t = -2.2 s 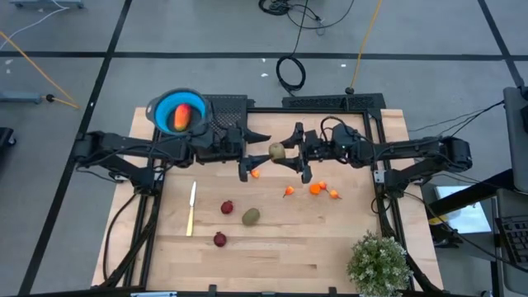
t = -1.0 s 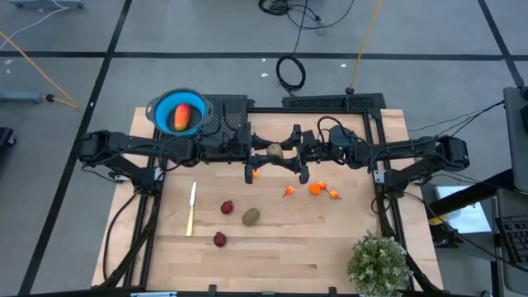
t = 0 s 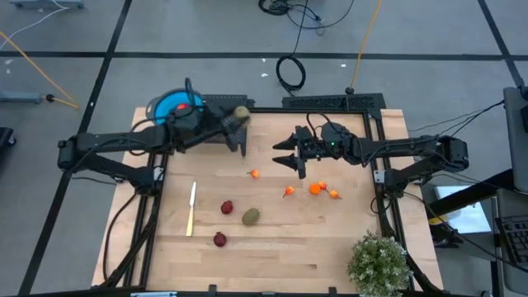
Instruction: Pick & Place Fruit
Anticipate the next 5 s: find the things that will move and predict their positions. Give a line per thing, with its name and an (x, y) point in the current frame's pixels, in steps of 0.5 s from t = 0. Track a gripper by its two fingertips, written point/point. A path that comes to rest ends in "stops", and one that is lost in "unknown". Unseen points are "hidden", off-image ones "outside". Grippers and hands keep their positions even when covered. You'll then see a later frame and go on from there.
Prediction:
brown kiwi: (241, 116) (209, 106) (196, 105) hidden hidden hidden (194, 118) stops
robot's left gripper: (242, 108)/(248, 116) (206, 96)/(215, 101) (195, 101)/(203, 103) (190, 99)/(199, 101) (189, 104)/(198, 106) (189, 104)/(198, 106) (190, 106)/(201, 109) (184, 102)/(199, 106) (195, 113)/(201, 117) (201, 128)/(201, 128) (205, 134)/(205, 134)
robot's right gripper: (272, 158)/(273, 148) (273, 150)/(274, 141) (274, 148)/(274, 143) (274, 146)/(274, 145) (274, 147)/(274, 147) (274, 147)/(274, 147) (274, 147)/(274, 147) (274, 147)/(274, 147) (274, 147)/(274, 147) (274, 147)/(274, 147) (273, 165)/(273, 165)

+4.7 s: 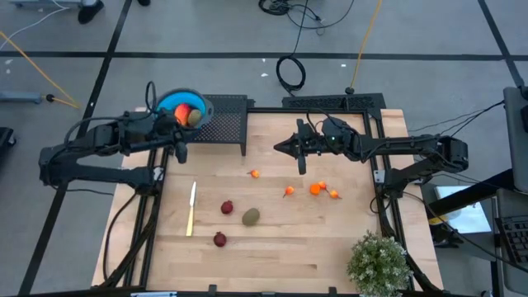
robot's left gripper: (202, 130)/(202, 131) (208, 139)/(209, 140) (200, 154)/(200, 154) (206, 171)/(206, 171) (223, 179)/(223, 179) (248, 191)/(248, 191) (258, 211)/(258, 211) (258, 224)/(258, 224) (253, 221)/(253, 221) (250, 214)/(258, 222) (243, 211)/(258, 227)
robot's right gripper: (273, 148)/(273, 148) (273, 174)/(273, 173) (273, 185)/(273, 185) (276, 187)/(276, 187) (298, 184)/(298, 184) (322, 183)/(322, 183) (329, 184)/(329, 184) (332, 188)/(332, 188) stops

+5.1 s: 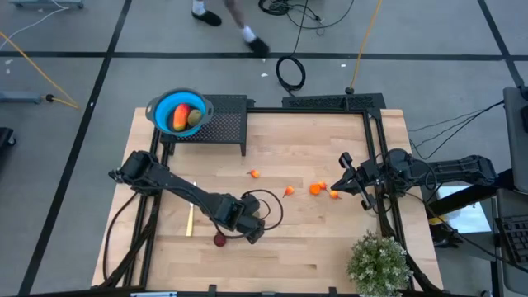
green-brown kiwi: (251, 217) (251, 217) (251, 217) (251, 217) (259, 213) (271, 207) (264, 219) (241, 242) (227, 245) (241, 185) (249, 164)
robot's left gripper: (241, 210)/(256, 227) (244, 210)/(257, 225) (245, 208)/(255, 222) (247, 211)/(254, 220) (258, 209)/(263, 219) (279, 200)/(280, 213) (279, 211)/(274, 229) (238, 247)/(231, 267) (232, 255)/(227, 272) (253, 174)/(252, 190) (253, 153)/(253, 162)

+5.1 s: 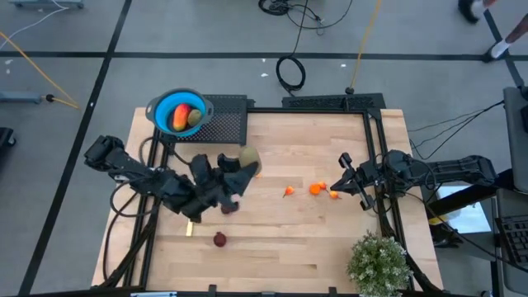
green-brown kiwi: (250, 162) (238, 151) (212, 116) (203, 101) (207, 98) (210, 96) hidden hidden hidden hidden hidden
robot's left gripper: (255, 154)/(257, 162) (237, 145)/(247, 149) (209, 110)/(224, 114) (187, 85)/(203, 88) (203, 88)/(218, 92) (205, 85)/(218, 89) (183, 93)/(193, 96) (160, 108)/(172, 110) (166, 110)/(179, 113) (162, 109)/(175, 112) (160, 109)/(176, 113)
robot's right gripper: (331, 189)/(331, 188) (331, 189)/(331, 188) (329, 182)/(328, 182) (327, 178)/(327, 178) stops

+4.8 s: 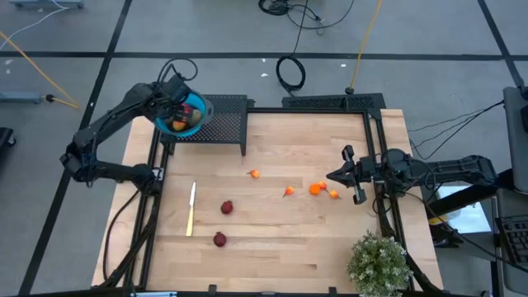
robot's left gripper: (161, 109)/(176, 113) (165, 108)/(180, 110) (189, 130)/(197, 131) (210, 149)/(213, 150) (224, 182)/(227, 184) (227, 203)/(230, 204) (232, 209)/(238, 211) (221, 204)/(236, 214) (217, 204)/(232, 217) (214, 200)/(228, 213) (217, 204)/(226, 212)

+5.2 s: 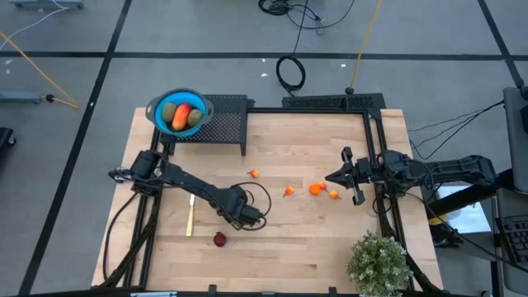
dark red pomegranate: hidden (249, 189) (258, 193) (269, 200) (242, 222) (236, 225) (267, 181) (272, 181) (252, 179) hidden hidden
robot's left gripper: (217, 204)/(224, 211) (240, 192)/(246, 200) (267, 182)/(271, 194) (278, 195)/(275, 210) (249, 221)/(238, 237) (247, 221)/(234, 240) (277, 177)/(272, 187) (276, 183)/(280, 184) (251, 181)/(259, 182) (226, 160)/(235, 161) (206, 132)/(215, 133)

